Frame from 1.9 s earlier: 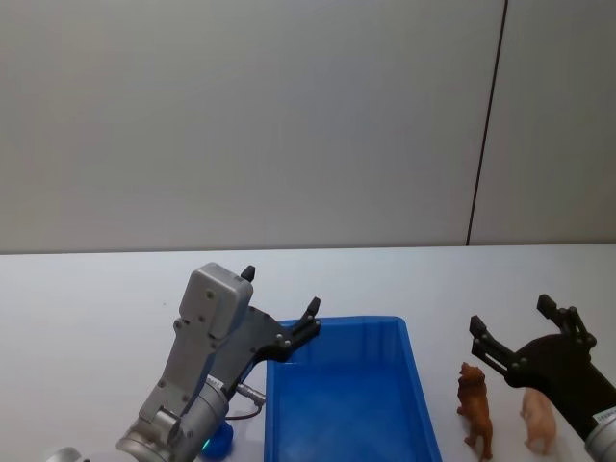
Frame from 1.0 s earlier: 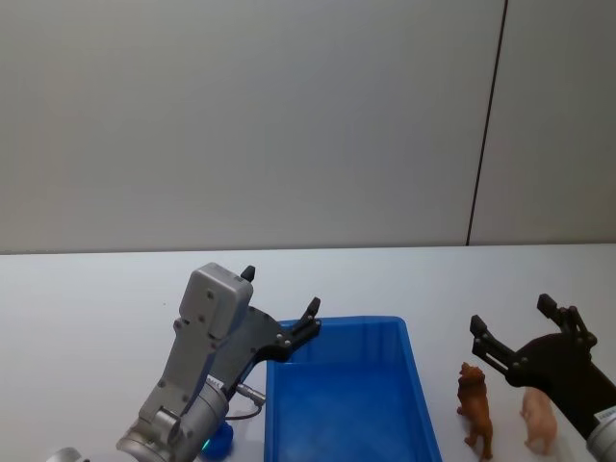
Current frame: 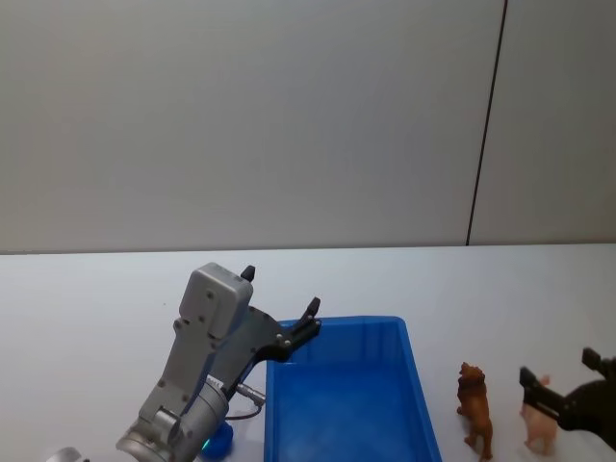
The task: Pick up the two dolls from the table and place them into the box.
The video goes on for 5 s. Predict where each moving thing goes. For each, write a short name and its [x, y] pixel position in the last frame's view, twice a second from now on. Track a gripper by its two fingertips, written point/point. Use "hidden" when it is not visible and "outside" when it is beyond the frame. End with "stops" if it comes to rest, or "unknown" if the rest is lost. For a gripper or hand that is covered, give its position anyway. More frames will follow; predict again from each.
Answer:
pink toy pig: [538, 413] [538, 413] [538, 413] [538, 396] [537, 379] [510, 322] [435, 317] [378, 403] [340, 457] [334, 459] [334, 459]
robot's right gripper: [524, 376]/[584, 357] [524, 420]/[581, 404] [511, 432]/[561, 419] [519, 424]/[544, 419] [526, 397]/[548, 393] [499, 345]/[521, 338] [430, 342]/[449, 332] [362, 385]/[388, 366] [363, 390]/[410, 358] [425, 374]/[478, 348] [461, 396]/[515, 375]

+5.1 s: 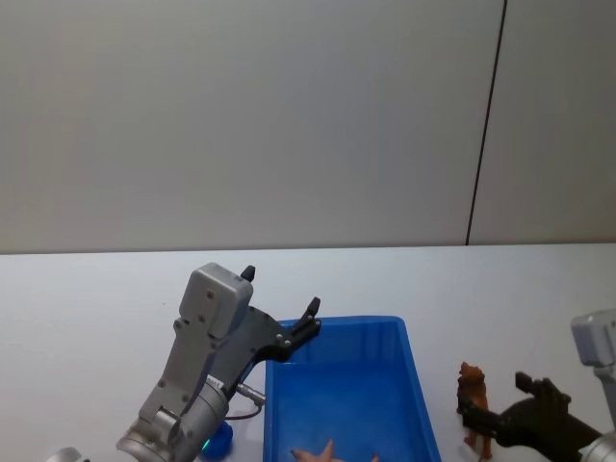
brown toy lion: [475, 408] [475, 408] [476, 402] [464, 372] [429, 331] [388, 342] [349, 402] [333, 425] stops
robot's left gripper: [250, 268]/[312, 298] [250, 268]/[312, 298] [250, 268]/[312, 299] [250, 268]/[312, 298] [250, 268]/[312, 298] [250, 268]/[312, 298] [250, 268]/[312, 298] [250, 268]/[312, 299] [243, 272]/[304, 304] [196, 305]/[258, 337] [168, 352]/[228, 381]
robot's right gripper: [462, 403]/[516, 382] [460, 428]/[501, 414] [468, 428]/[487, 422] [474, 394]/[490, 389] [440, 346]/[456, 339] [377, 359]/[399, 347] [363, 371]/[407, 346] [419, 368]/[470, 343] [446, 368]/[498, 344] [455, 368]/[507, 344] [458, 368]/[510, 344]

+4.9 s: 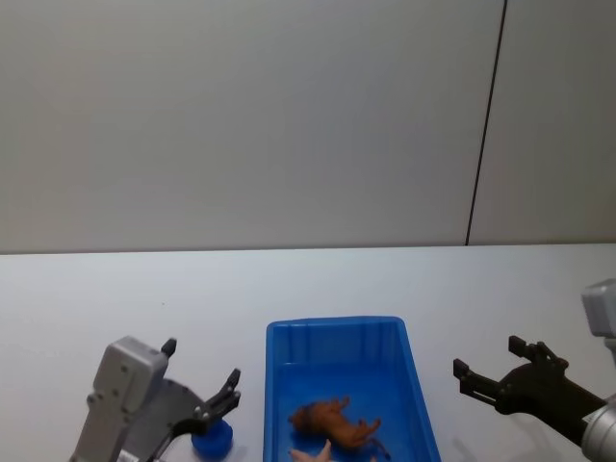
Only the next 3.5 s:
small round blue toy: [212, 435] [212, 435] [212, 435] [212, 435] [212, 433] [209, 397] [283, 390] [357, 383]
robot's left gripper: [170, 344]/[231, 373] [167, 380]/[225, 408] [182, 401]/[237, 431] [191, 411]/[237, 439] [199, 418]/[226, 435] [198, 384]/[221, 397] [247, 323]/[265, 335] [306, 294]/[346, 326]

